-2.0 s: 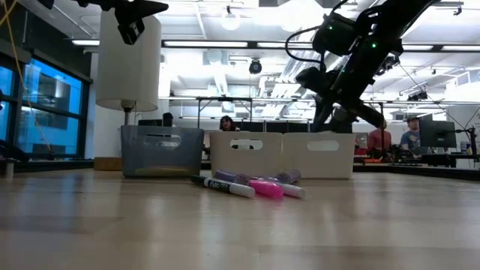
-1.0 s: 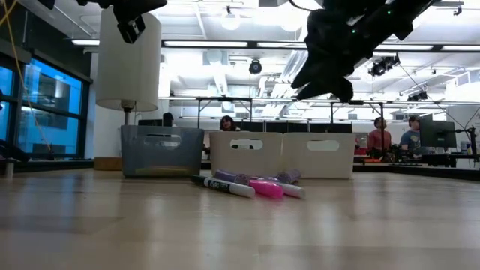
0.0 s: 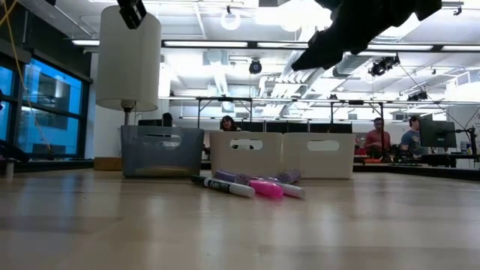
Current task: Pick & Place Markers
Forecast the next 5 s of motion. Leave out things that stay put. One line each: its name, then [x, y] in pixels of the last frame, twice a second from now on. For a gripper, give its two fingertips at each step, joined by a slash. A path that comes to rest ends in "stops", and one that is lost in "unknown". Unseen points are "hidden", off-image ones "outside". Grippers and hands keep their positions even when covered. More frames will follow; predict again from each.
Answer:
robot's right gripper: [299, 56]/[291, 66] [258, 78]/[261, 91] [238, 78]/[254, 90] [257, 136]/[279, 145] [274, 164]/[299, 172] [272, 171]/[297, 179] [282, 183]/[308, 189] [276, 168]/[301, 174] [272, 162]/[296, 168] [275, 172]/[301, 178] [278, 197]/[306, 203]

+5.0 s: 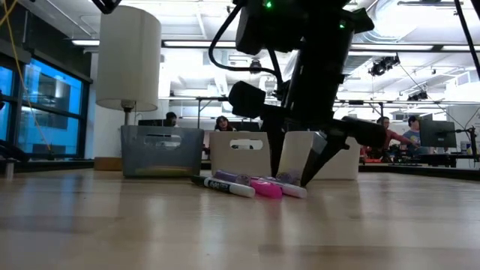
purple glue stick: [280, 179] [292, 179] [324, 175] [326, 146] [301, 95] [277, 18] [303, 22] [346, 38] [327, 66] [316, 91] [316, 111]
robot's left gripper: outside outside outside outside outside outside outside outside outside outside [198, 27]/outside
robot's right gripper: [278, 197]/[306, 203] [294, 205]/[306, 207] [326, 196]/[337, 198] [348, 174]/[360, 175] [305, 102]/[314, 104] [285, 27]/[292, 30] [311, 30]/[317, 31] [350, 45]/[356, 47] [329, 67]/[334, 72] [313, 98]/[318, 102] [313, 122]/[318, 126]

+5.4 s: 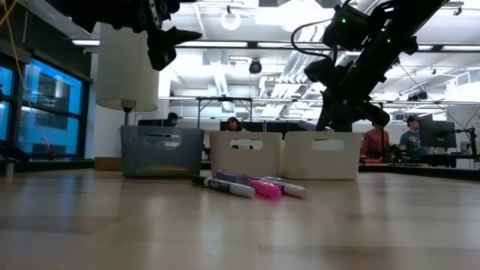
purple highlighter: [270, 181] [270, 181] [270, 181] [270, 181] [270, 181] [270, 181] [270, 181] [270, 181] [274, 181] [279, 181] [284, 181]
robot's left gripper: [200, 33]/[195, 1] [204, 41]/[202, 11] [204, 41]/[202, 11] [203, 41]/[202, 11] [199, 31]/outside [190, 9]/outside outside outside stops
robot's right gripper: [315, 133]/[320, 136] [316, 134]/[322, 137] [317, 134]/[324, 139] [303, 112]/[310, 120] [307, 87]/[312, 97] [289, 92]/[296, 101] [281, 157]/[292, 160] [269, 170]/[281, 172] [271, 181]/[283, 181] [290, 186]/[300, 185] [292, 194]/[299, 193]

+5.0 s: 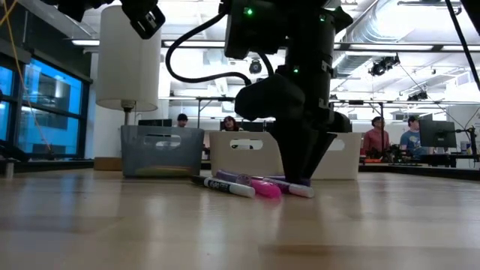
purple highlighter: [284, 181] [293, 165] [292, 122] [276, 62] [257, 37] [237, 12] [238, 5] [242, 4] [243, 4] [242, 5] [227, 15]
robot's left gripper: outside outside [184, 10]/outside [201, 36]/[198, 3] [229, 13]/outside outside [244, 7]/outside outside outside outside [232, 10]/[231, 3]
robot's right gripper: [292, 194]/[299, 193] [306, 194]/[309, 193] [305, 131]/[307, 132] [277, 49]/[279, 52] [243, 13]/[245, 16] [230, 5]/[233, 10] [232, 9]/[235, 13] [243, 5]/[245, 9] [241, 3]/[245, 10] [253, 4]/[261, 19] [309, 7]/[319, 21]

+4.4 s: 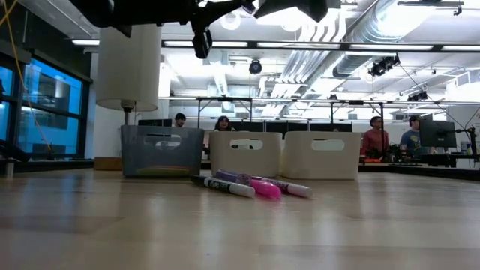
purple highlighter: [245, 4] [234, 9] [199, 41] [174, 88] [162, 115] [158, 129] hidden hidden hidden hidden hidden
robot's left gripper: outside [235, 6]/outside [203, 37]/[203, 32] [180, 85]/[182, 83] [165, 115]/[168, 114] [163, 128]/[167, 127] [161, 129]/[169, 127] [164, 119]/[172, 114] [160, 71]/[163, 59] [144, 57]/[144, 42] [135, 50]/[133, 34]
robot's right gripper: [245, 1]/[253, 14] [300, 7]/[310, 22] [323, 4]/[333, 18] [322, 3]/[332, 17] [317, 1]/[328, 15] outside/[327, 14] outside/[327, 13] outside/[327, 13] [318, 4]/[330, 20] [296, 66]/[314, 82] [268, 127]/[289, 137]

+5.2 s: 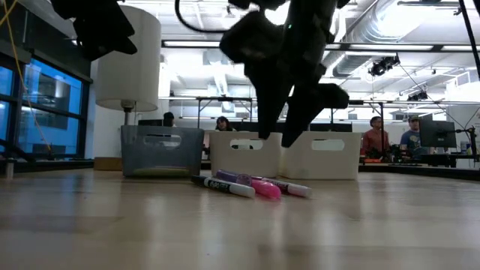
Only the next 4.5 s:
magenta-capped dry-erase marker: [281, 187] [281, 187] [287, 186] [300, 186] [307, 186] [307, 186] [310, 186] [321, 180] [327, 168] [304, 113]
robot's right gripper: [259, 139]/[280, 148] [256, 176]/[277, 180] [261, 187]/[282, 190] [286, 195]/[306, 195] [297, 219]/[316, 215] [300, 217]/[313, 215] [305, 217]/[313, 215] [309, 190]/[313, 190] [315, 182]/[318, 182] [286, 118]/[291, 120]

